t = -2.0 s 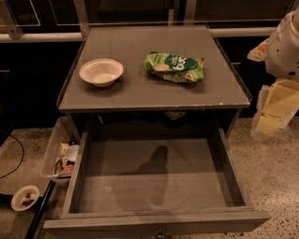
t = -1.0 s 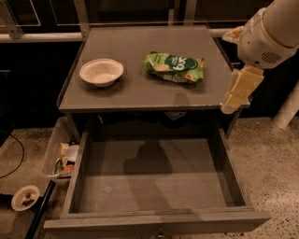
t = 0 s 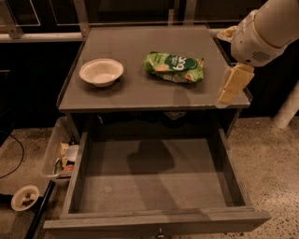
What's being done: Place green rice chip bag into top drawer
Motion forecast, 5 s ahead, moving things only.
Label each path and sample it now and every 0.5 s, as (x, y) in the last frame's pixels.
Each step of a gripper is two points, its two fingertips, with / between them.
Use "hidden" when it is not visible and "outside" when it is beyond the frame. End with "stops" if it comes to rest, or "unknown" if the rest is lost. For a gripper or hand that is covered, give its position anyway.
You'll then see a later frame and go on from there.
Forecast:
robot gripper with yellow fingers: (217, 36)/(220, 105) (208, 35)/(207, 100) (200, 35)/(195, 94) (192, 36)/(185, 90) (188, 41)/(179, 90) (186, 44)/(177, 90) (184, 48)/(176, 87) (183, 52)/(176, 83) (181, 56)/(175, 78) (181, 56)/(175, 75) (181, 56)/(175, 74)

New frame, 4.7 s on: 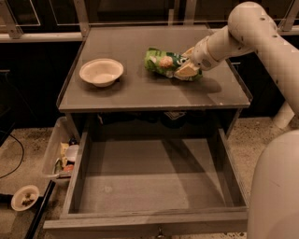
green rice chip bag: (172, 65) (174, 66) (178, 69) (187, 70) (199, 76) (208, 106) (218, 136) (211, 140) (192, 151) (178, 157) (167, 165)
robot gripper with yellow fingers: (181, 56)/(175, 74) (183, 57)/(176, 75) (187, 58)/(180, 77) (197, 57)/(191, 77) (210, 62)/(206, 83) (219, 91)/(215, 113) (228, 121)/(224, 144) (220, 125)/(217, 148) (199, 139)/(197, 159) (185, 146)/(182, 165) (173, 155)/(172, 172)

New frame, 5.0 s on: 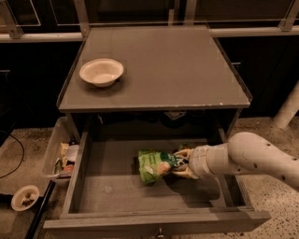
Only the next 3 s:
robot gripper with yellow fingers: (173, 155)/(172, 172) (173, 155)/(171, 172) (172, 155)/(171, 177) (174, 151)/(171, 186) (180, 135)/(177, 195) (188, 124)/(187, 186) (201, 110)/(201, 172)

